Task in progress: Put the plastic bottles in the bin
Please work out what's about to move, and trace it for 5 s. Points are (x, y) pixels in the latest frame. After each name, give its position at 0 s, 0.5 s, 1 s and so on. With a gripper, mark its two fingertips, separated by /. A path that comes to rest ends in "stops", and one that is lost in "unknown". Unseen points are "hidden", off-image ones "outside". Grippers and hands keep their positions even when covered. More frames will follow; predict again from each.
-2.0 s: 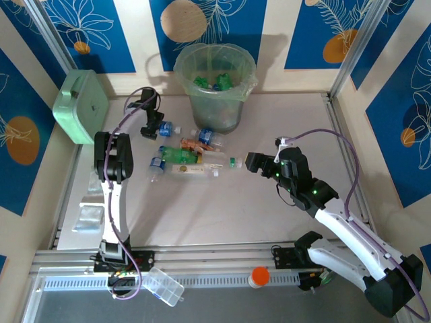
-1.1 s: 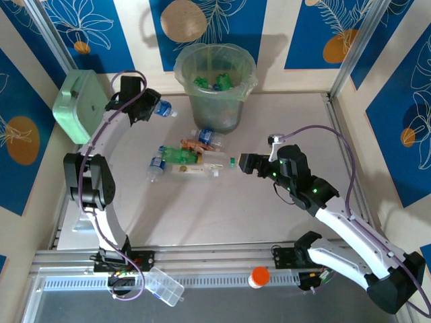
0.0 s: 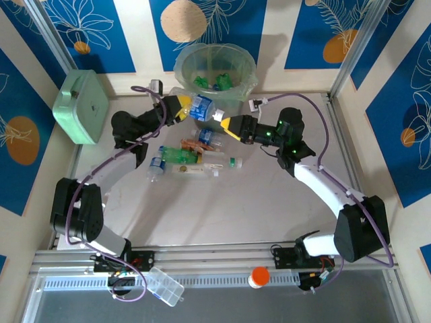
blue-label bottle with white cap: (195, 106) (196, 108) (196, 111) (215, 68) (219, 60) (217, 61) (217, 79) (218, 83) stops
robot's left gripper: (193, 103)/(189, 99) (194, 108)/(191, 104) (192, 109)/(190, 105) (159, 117)/(174, 114) (151, 136)/(170, 131) (152, 138)/(170, 132) (151, 143)/(170, 136) (139, 149)/(160, 141) (136, 161)/(156, 153) (136, 166)/(152, 157) (144, 173)/(160, 165)
robot's right gripper: (221, 123)/(225, 127) (218, 120)/(219, 121) (217, 119)/(217, 120) (236, 84)/(240, 85) (231, 71)/(235, 72) (227, 67)/(232, 68) (224, 66)/(237, 67) (228, 60)/(240, 60) (235, 123)/(247, 122) (242, 145)/(252, 144) (244, 148)/(254, 146)

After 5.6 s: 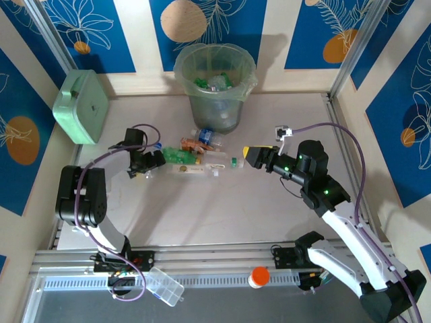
blue-label bottle with blue cap: (154, 162) (149, 159) (145, 152) (160, 144) (200, 149) (205, 155) (205, 153) (213, 133) (230, 77) (227, 62) (218, 60)
robot's left gripper: (140, 171)/(160, 163) (135, 165)/(156, 160) (141, 164)/(153, 161) (156, 140)/(167, 139) (198, 152)/(205, 159) (204, 158)/(210, 167) (203, 156)/(209, 164) (182, 141)/(200, 157) (160, 142)/(183, 152) stops
robot's right gripper: (246, 148)/(255, 147) (245, 147)/(254, 147) (245, 147)/(254, 147) (240, 146)/(250, 146) (221, 138)/(231, 136) (212, 133)/(219, 132) (211, 132)/(214, 132) (218, 117)/(221, 117) (254, 52)/(258, 55) (244, 42)/(247, 45) (229, 43)/(237, 47)

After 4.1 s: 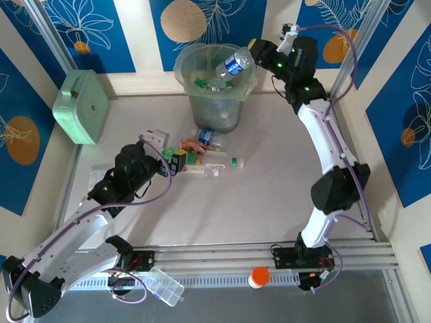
blue-label bottle with blue cap: (234, 65) (225, 61) (217, 62) (210, 69) stops
tall clear bottle with white label: (193, 170) (193, 170) (193, 170) (193, 170) (193, 170) (193, 170) (193, 170) (193, 170) (193, 171) (191, 177) (189, 183)
robot's left gripper: (159, 141)/(183, 151) (161, 141)/(184, 151) (162, 141)/(185, 151) (156, 140)/(182, 149) (149, 142)/(176, 146) (152, 167)/(172, 151) (162, 175)/(175, 155) (169, 181)/(181, 162) (170, 182)/(181, 164) (170, 179)/(178, 168) (169, 180)/(178, 170)
robot's right gripper: (253, 44)/(257, 46) (241, 44)/(244, 46) (227, 42)/(237, 46) (225, 44)/(237, 47) (233, 41)/(249, 41) (254, 122)/(268, 127) (277, 152)/(290, 160) (279, 155)/(291, 162) stops

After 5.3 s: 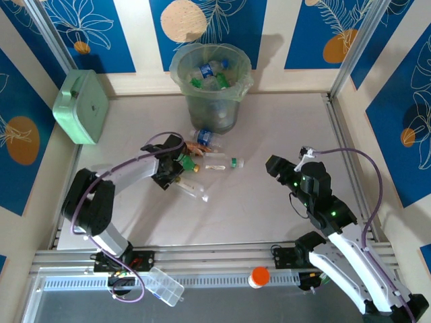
tall clear bottle with white label: (187, 186) (197, 162) (206, 151) (206, 150) (209, 139) (227, 85) (230, 45) (215, 61) (209, 71) (209, 79) (210, 80)
robot's left gripper: (167, 183)/(175, 174) (180, 149)/(188, 144) (196, 130)/(199, 132) (198, 128)/(199, 131) (190, 131)/(198, 137) (155, 134)/(177, 140) (154, 146)/(176, 153) (152, 145)/(175, 152) (148, 144)/(172, 150) (144, 143)/(169, 149) (137, 144)/(164, 147)
robot's right gripper: (271, 157)/(284, 163) (247, 158)/(258, 157) (223, 158)/(227, 156) (212, 162)/(212, 160) (212, 159)/(213, 158) (231, 93)/(239, 94) (227, 51)/(237, 52) (213, 73)/(224, 72) (208, 79)/(225, 74) (212, 72)/(221, 69) (210, 67)/(221, 64)

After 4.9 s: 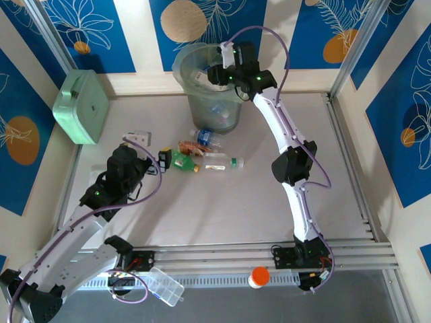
green bottle with yellow cap: (179, 160) (179, 160) (179, 160) (179, 160) (179, 163) (177, 164) (185, 163) (201, 162) (210, 167) (209, 168) (218, 151)
robot's left gripper: (138, 144)/(165, 148) (138, 148)/(163, 143) (151, 167)/(167, 148) (161, 170)/(175, 151) (164, 169)/(176, 154) (163, 169)/(172, 159) (182, 141)/(189, 136) (203, 142)/(205, 145) (212, 147)/(214, 151) (213, 146)/(215, 153) (172, 133)/(190, 142)
robot's right gripper: (210, 73)/(220, 70) (222, 76)/(237, 71) (248, 146)/(261, 145) (260, 153)/(271, 152) (259, 154)/(271, 154) (258, 155)/(270, 155) (240, 161)/(252, 157) (215, 167)/(221, 162) (209, 170)/(213, 165) (209, 168)/(212, 165) (221, 147)/(226, 146)

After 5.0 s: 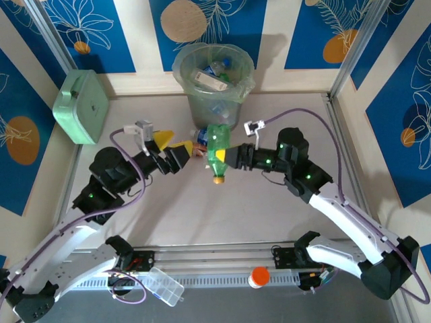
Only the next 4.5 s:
green bottle with yellow cap: (218, 151) (237, 84) (232, 49) (230, 69) (234, 75) stops
robot's left gripper: (174, 133)/(191, 142) (154, 147)/(179, 155) stops
robot's right gripper: (218, 152)/(223, 150) (242, 79)/(250, 81) (228, 47)/(237, 49) (224, 61)/(239, 63) (226, 56)/(242, 59) (234, 61)/(248, 62) (249, 117)/(260, 121) (242, 153)/(247, 167) (235, 156)/(239, 171) (236, 158)/(238, 166)

